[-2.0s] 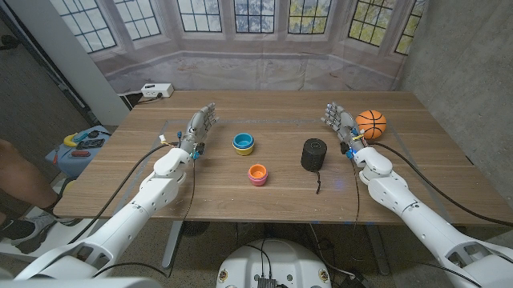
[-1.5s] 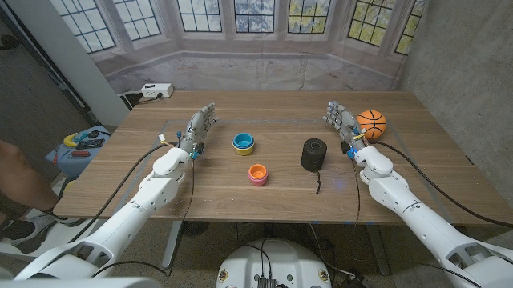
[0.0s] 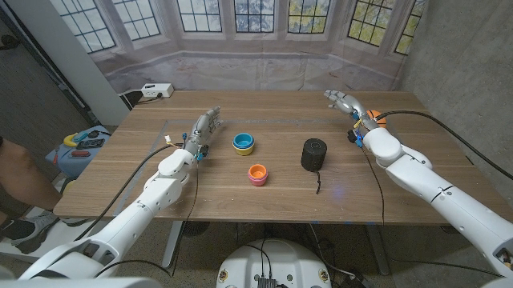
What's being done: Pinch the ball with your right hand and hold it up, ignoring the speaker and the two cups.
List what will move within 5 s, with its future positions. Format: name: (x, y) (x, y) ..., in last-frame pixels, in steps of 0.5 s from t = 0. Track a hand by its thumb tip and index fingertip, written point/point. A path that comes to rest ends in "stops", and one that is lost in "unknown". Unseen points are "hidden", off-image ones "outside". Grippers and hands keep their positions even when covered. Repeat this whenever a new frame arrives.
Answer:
right robot hand: (325, 94)/(327, 90) (323, 94)/(326, 88) (327, 95)/(333, 87) (334, 96)/(341, 87) (343, 97)/(351, 84) (350, 99)/(359, 83) (353, 102)/(362, 85) (358, 108)/(364, 89) (362, 113)/(366, 95) (362, 118)/(366, 100) (360, 123)/(364, 104)

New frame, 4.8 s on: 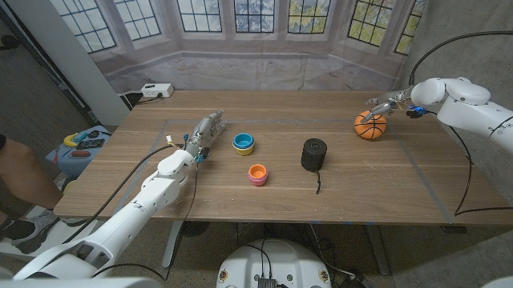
left robot hand: (220, 115)/(223, 110) (221, 116)/(225, 111) (223, 116)/(227, 112) (224, 118)/(228, 113) (225, 119)/(230, 114) (226, 119)/(230, 114) (227, 119)/(231, 114) stops
right robot hand: (362, 122)/(366, 103) (359, 125)/(363, 106) (358, 128)/(362, 109) (358, 131)/(361, 109) stops

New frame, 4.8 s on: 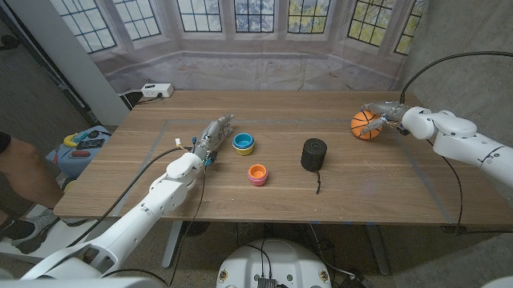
small orange basketball: (366, 125) (366, 124) (366, 121) (365, 118) (365, 115) (364, 112) (362, 109) (358, 106) (352, 103) (347, 99) (341, 97)
right robot hand: (362, 132)/(362, 107) (362, 131)/(361, 107) (360, 128)/(361, 104) (360, 124)/(362, 101) (359, 120)/(362, 98) (359, 116)/(363, 94) (357, 113)/(363, 92) (352, 109)/(360, 89) (347, 104)/(357, 88) (344, 99)/(354, 86) (341, 94)/(350, 86)

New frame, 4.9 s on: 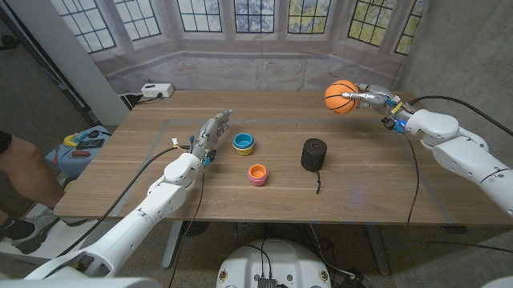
small orange basketball: (342, 97) (338, 96) (329, 96) (322, 95) (318, 96) (313, 99) (305, 100) (302, 101) stops
right robot hand: (341, 94)/(351, 86) (339, 92)/(348, 86) (331, 91)/(340, 86) (325, 89)/(333, 87) (322, 89)/(329, 88) (318, 91)/(324, 91) (312, 92)/(317, 92) (308, 92)/(313, 93) stops

